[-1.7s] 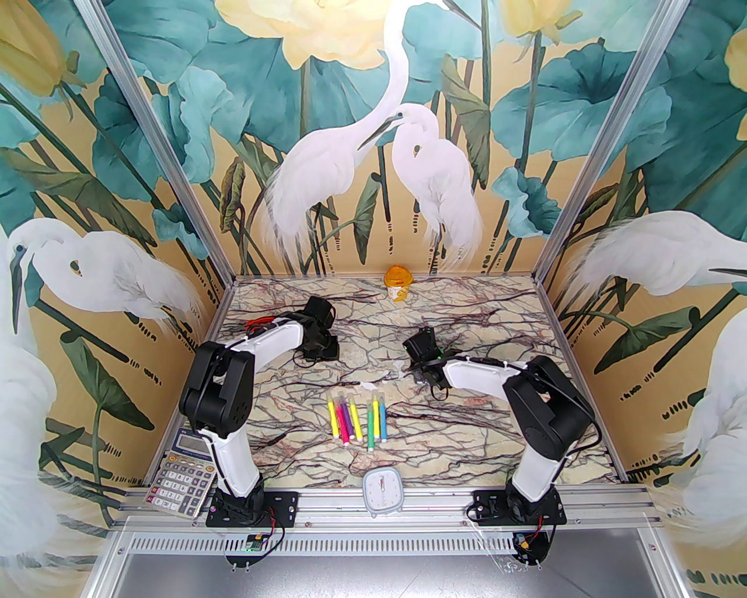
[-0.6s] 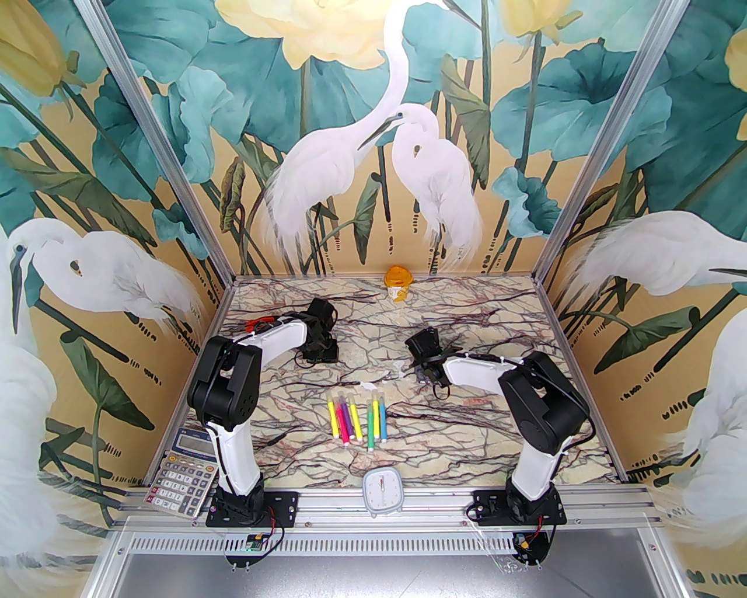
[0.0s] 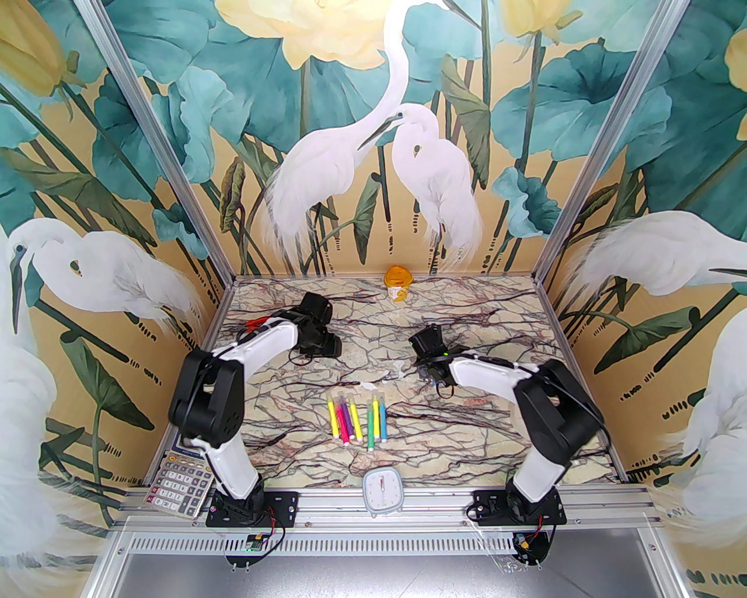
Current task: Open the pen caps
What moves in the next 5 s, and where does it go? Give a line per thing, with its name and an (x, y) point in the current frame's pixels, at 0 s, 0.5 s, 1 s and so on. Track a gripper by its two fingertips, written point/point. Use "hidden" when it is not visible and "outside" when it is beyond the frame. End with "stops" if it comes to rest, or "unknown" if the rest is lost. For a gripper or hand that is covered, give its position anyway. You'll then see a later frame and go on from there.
blue highlighter pen: (383, 419) (383, 419) (383, 419) (383, 420) (385, 418) (390, 408) (395, 398) (397, 391) (395, 390) stops
clear pen cap: (381, 398) hidden hidden hidden hidden hidden hidden (388, 372) (386, 371) stops
left gripper: (340, 346)/(338, 356) (340, 346)/(340, 356) (341, 345)/(341, 356) (340, 344)/(340, 354) (342, 345)/(342, 356) (353, 349)/(353, 359) (364, 353)/(364, 361) (374, 357)/(374, 365) (381, 361)/(380, 369) stops
right gripper: (425, 367)/(438, 364) (401, 390)/(414, 388) (381, 411)/(394, 410) (377, 421)/(388, 420) (382, 420)/(389, 419) (387, 412)/(395, 410) (392, 403)/(400, 401) (395, 398)/(403, 395) stops

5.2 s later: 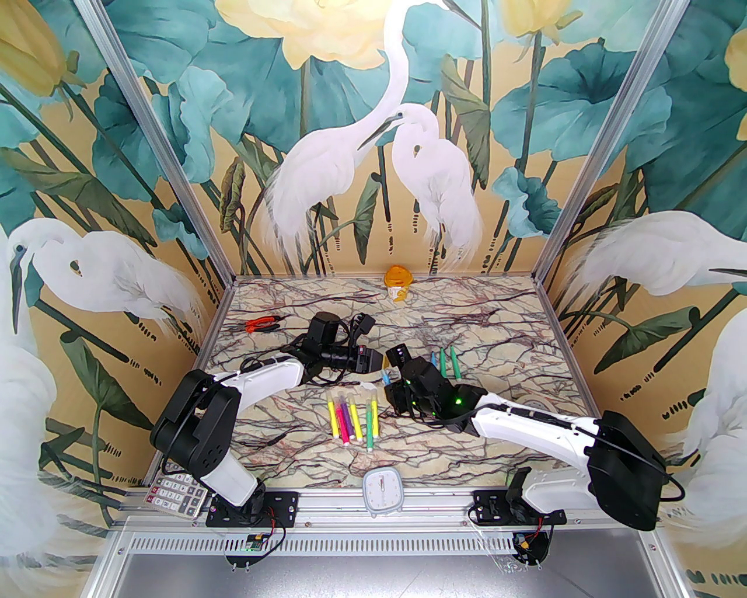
clear pen cap: (383, 368) (383, 367) (384, 364) (378, 359) (377, 356) (371, 351) (346, 338) hidden hidden hidden hidden
left gripper: (385, 361)/(384, 368) (386, 361)/(385, 364) (385, 358)/(385, 361) (381, 352)/(381, 355) (379, 349)/(379, 352) (374, 345)/(374, 348) (348, 333)/(348, 336) (330, 339)/(330, 343) (328, 350)/(328, 353) (335, 354)/(335, 358) (341, 359)/(341, 362)
right gripper: (390, 395)/(398, 392) (389, 394)/(397, 391) (391, 393)/(399, 390) (387, 390)/(395, 387) (386, 389)/(394, 386) (387, 389)/(395, 387) (396, 397)/(404, 394) (405, 388)/(413, 385) (413, 379)/(420, 376) (418, 377)/(425, 375) (424, 375)/(431, 374)

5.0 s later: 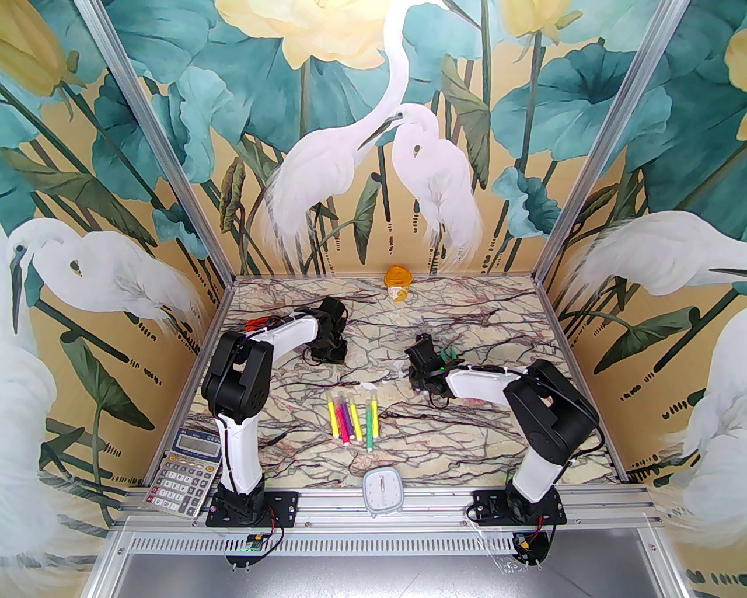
yellow highlighter pen: (376, 417) (376, 417) (376, 417) (376, 417) (378, 417) (380, 417) (381, 416) (388, 413) (395, 403) (392, 392) (389, 392)
clear pen cap: (375, 396) (375, 396) (375, 396) (375, 396) hidden hidden hidden hidden hidden (384, 371) (381, 370)
left gripper: (341, 359)/(341, 362) (342, 354)/(341, 360) (343, 350)/(342, 359) (342, 346)/(340, 357) (337, 345)/(336, 356) (332, 344)/(332, 355) (330, 344)/(330, 354) (335, 346)/(335, 356) (352, 353)/(352, 362) (372, 361)/(371, 368) (379, 366)/(378, 373)
right gripper: (424, 375)/(431, 374) (413, 381)/(422, 380) (402, 388)/(414, 385) (393, 395)/(405, 393) (386, 404)/(398, 402) (380, 413)/(390, 411) (377, 418)/(386, 416) (384, 416)/(391, 413) (392, 408)/(399, 406) (390, 399)/(398, 397) (388, 398)/(396, 396)

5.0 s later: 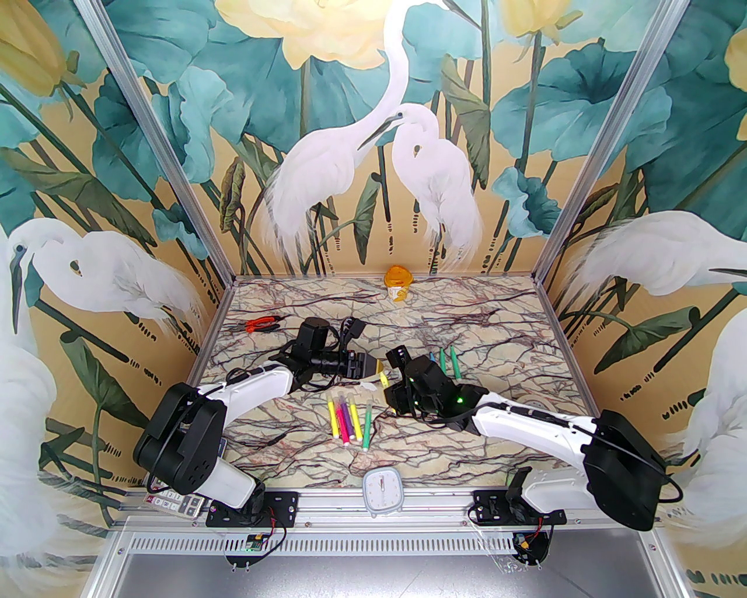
yellow highlighter pen: (389, 392) (389, 391) (391, 389) (393, 387) (398, 395) (403, 404) hidden hidden hidden hidden hidden
clear pen cap: (381, 370) (381, 369) (383, 366) (384, 363) (372, 346) (361, 331) hidden hidden hidden hidden hidden
left gripper: (379, 366)/(378, 373) (382, 364)/(381, 371) (384, 361)/(383, 367) (385, 359)/(385, 363) (373, 342)/(373, 346) (357, 328)/(357, 332) (339, 341)/(339, 344) (321, 353)/(321, 357) (307, 362)/(307, 367) (310, 357)/(310, 366) (312, 358)/(312, 367)
right gripper: (388, 398)/(396, 396) (388, 397)/(396, 395) (389, 396)/(397, 394) (391, 394)/(399, 392) (396, 402)/(404, 399) (403, 408)/(410, 406) (408, 397)/(415, 395) (413, 387)/(420, 385) (416, 378)/(424, 377) (415, 377)/(427, 375) (404, 380)/(417, 377)

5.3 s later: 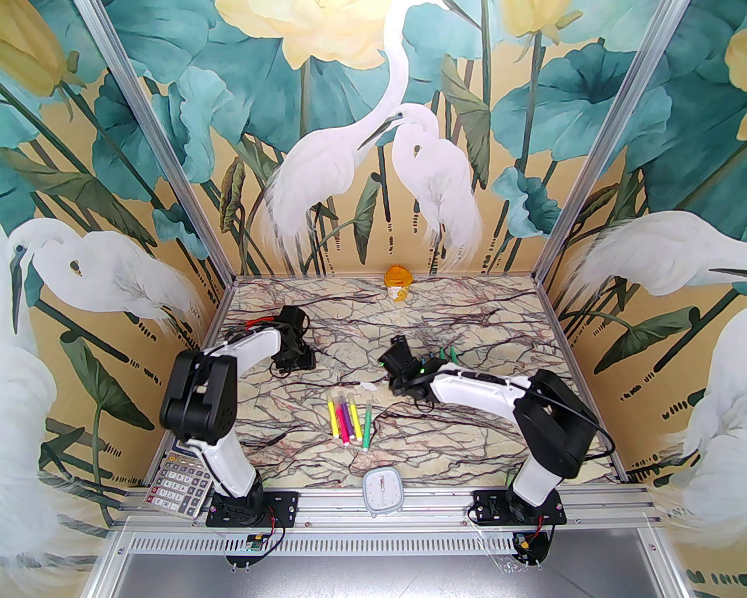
green highlighter pen: (366, 429) (366, 429) (367, 428) (370, 426) (376, 417) (383, 403) (385, 395) (384, 391) (385, 388) (390, 389) (402, 401)
clear pen cap: (369, 404) hidden hidden hidden hidden (375, 376) (374, 374) (374, 370) (376, 366) (373, 357) (356, 333)
left gripper: (313, 359)/(313, 368) (319, 351)/(319, 361) (323, 345)/(323, 356) (325, 346)/(325, 356) (337, 349)/(337, 358) (360, 355)/(360, 363) (373, 359)/(373, 367) (380, 361)/(378, 368) (381, 359)/(379, 363) (376, 351)/(375, 355) (356, 328)/(356, 332)
right gripper: (393, 385)/(406, 383) (374, 410)/(386, 409) (363, 426)/(374, 425) (366, 427)/(374, 424) (373, 420)/(380, 416) (380, 406)/(388, 403) (382, 398)/(390, 395) (381, 395)/(389, 391) (381, 394)/(390, 390) (388, 397)/(396, 394) (399, 408)/(407, 404)

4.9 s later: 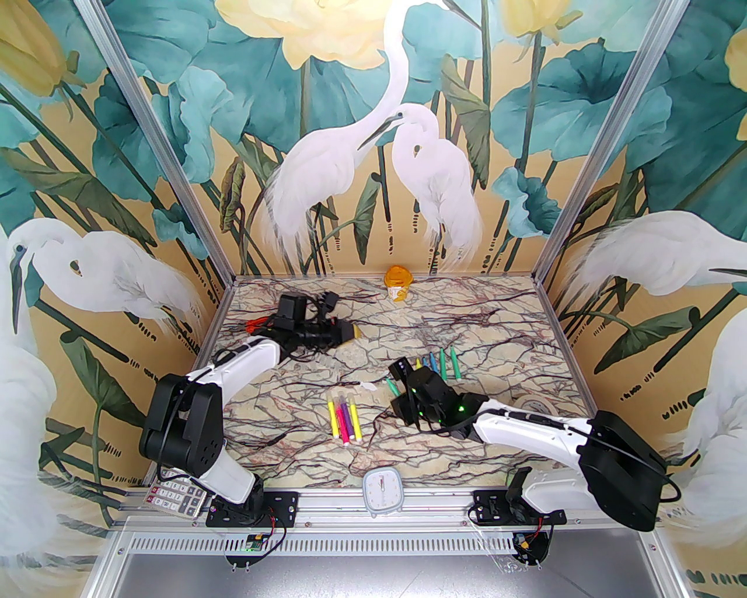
green highlighter pen: (400, 399) (407, 389) hidden hidden hidden hidden (411, 381) stops
clear pen cap: (358, 336) hidden hidden hidden hidden hidden hidden (303, 373) stops
left gripper: (358, 331)/(358, 334) (331, 339)/(331, 343) (317, 350)/(317, 354) (308, 361)/(308, 364) (303, 365)/(303, 371) (303, 362)/(303, 371) (304, 358)/(304, 367) (307, 347)/(307, 357) (319, 343)/(319, 354) stops
right gripper: (398, 406)/(406, 403) (404, 396)/(412, 394) (406, 390)/(414, 388) (407, 387)/(414, 384) (406, 384)/(416, 382) (403, 381)/(416, 378) (390, 384)/(403, 382) (364, 408)/(377, 405) (349, 418)/(362, 416) stops

